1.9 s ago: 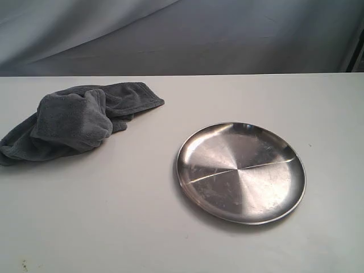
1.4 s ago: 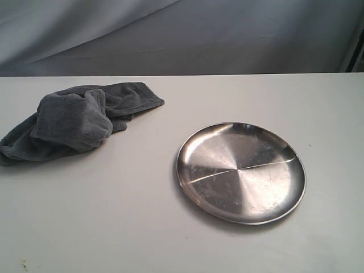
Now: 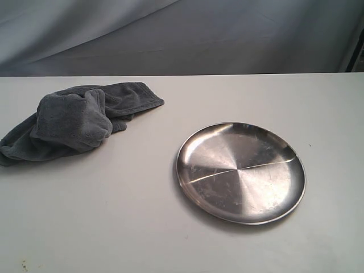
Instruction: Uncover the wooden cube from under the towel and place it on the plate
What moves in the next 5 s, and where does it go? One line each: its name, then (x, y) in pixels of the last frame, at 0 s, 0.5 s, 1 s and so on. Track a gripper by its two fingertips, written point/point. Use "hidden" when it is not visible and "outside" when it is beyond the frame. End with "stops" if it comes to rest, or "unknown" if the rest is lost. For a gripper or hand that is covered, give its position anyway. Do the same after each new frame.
robot's left gripper: outside outside outside outside outside (24, 68)/(24, 68) (25, 87)/(25, 87) (35, 88)/(35, 88) (55, 102)/(55, 102) (89, 65)/(89, 65) (30, 64)/(30, 64)

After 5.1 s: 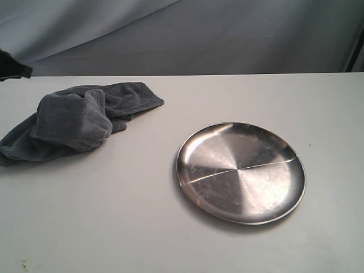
grey towel: (77, 121) (77, 121) (77, 121) (77, 121) (77, 121) (77, 121) (76, 125) (71, 143) (73, 140) (82, 107) (80, 89)
robot's left gripper: (20, 73)/(20, 73) (10, 110)/(10, 110) (11, 131)/(19, 135) (6, 128)/(39, 142) (29, 128)/(58, 149) (32, 135)/(62, 154) (49, 152)/(52, 154) (33, 128)/(36, 131) (47, 110)/(49, 112) (55, 65)/(57, 68) (47, 36)/(50, 39)

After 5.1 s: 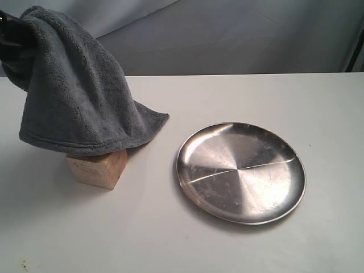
grey towel: (78, 86) (69, 60) (41, 69) (40, 91) (43, 113) (49, 126) (50, 131) (52, 127) (52, 121) (65, 129) (91, 122)
robot's left gripper: (44, 31)/(48, 33) outside outside/(1, 1) outside outside (7, 95)/(11, 97) (26, 122)/(32, 126) (21, 96)/(51, 111) (22, 73)/(27, 75) (63, 122)/(64, 122) (99, 125)/(100, 126)

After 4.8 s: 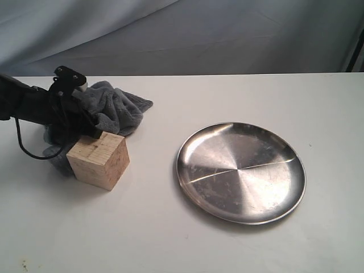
wooden cube: (98, 160) (101, 160) (102, 159) (102, 159) (102, 159) (102, 159) (102, 159) (102, 159) (102, 159) (102, 162) (103, 145)
robot's left gripper: (97, 125)/(97, 126) (84, 116)/(105, 126) (72, 86)/(97, 104) (77, 111)/(97, 126) (90, 140)/(92, 142) (105, 124)/(105, 124) (78, 114)/(110, 130) (80, 131)/(118, 151) (88, 144)/(125, 164) (93, 149)/(123, 164) (87, 126)/(119, 143)

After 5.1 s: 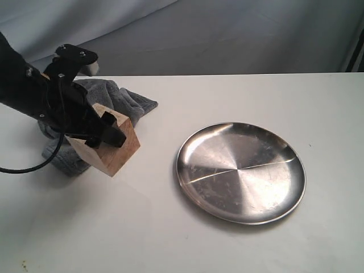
wooden cube: (104, 140) (144, 141) (184, 143) (217, 145) (225, 153) (231, 159) stops
robot's left gripper: (93, 123)/(124, 140) (172, 116)/(200, 149) (213, 113)/(241, 140) (207, 128)/(232, 153) (213, 129)/(239, 153) (224, 142)/(250, 166) (224, 141)/(251, 167) (220, 123)/(251, 155) (195, 34)/(240, 70) (108, 35)/(164, 68) (85, 96)/(110, 111)

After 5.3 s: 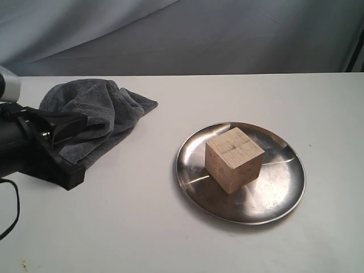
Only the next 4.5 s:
robot's left gripper: (84, 121)/(85, 121) (80, 123)/(81, 123) (49, 104)/(49, 104) outside outside outside outside outside outside outside

